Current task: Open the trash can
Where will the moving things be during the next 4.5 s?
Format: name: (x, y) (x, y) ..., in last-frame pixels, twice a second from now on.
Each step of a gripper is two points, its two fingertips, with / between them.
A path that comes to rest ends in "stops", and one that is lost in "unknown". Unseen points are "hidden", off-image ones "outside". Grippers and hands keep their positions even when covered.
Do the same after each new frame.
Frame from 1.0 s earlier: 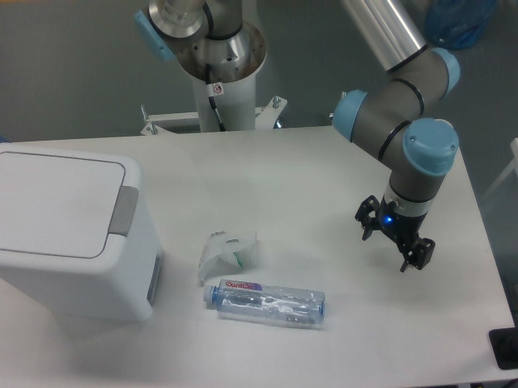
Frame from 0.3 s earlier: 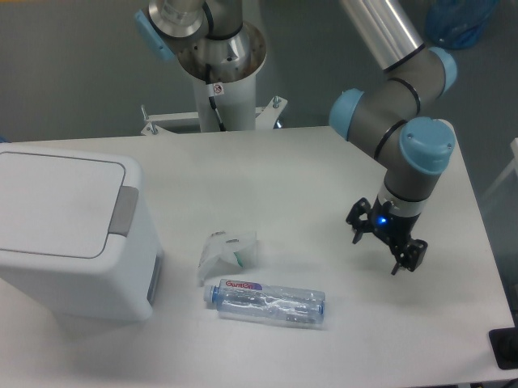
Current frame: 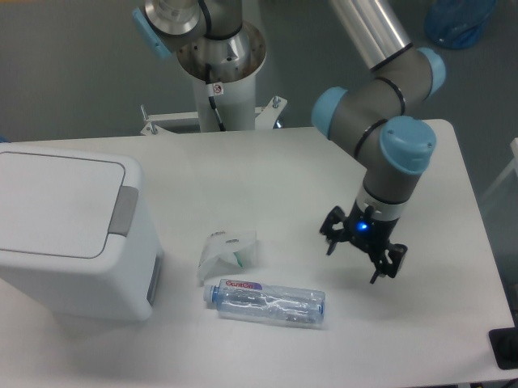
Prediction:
gripper: (370, 279)/(330, 253) (327, 299)/(278, 284) (285, 302)/(229, 287) (217, 270)/(157, 244) (190, 234)/(133, 208) (186, 241)/(130, 215) (184, 247)/(128, 220) (190, 253)/(133, 226) (291, 269)/(233, 244) (372, 288)/(319, 263)

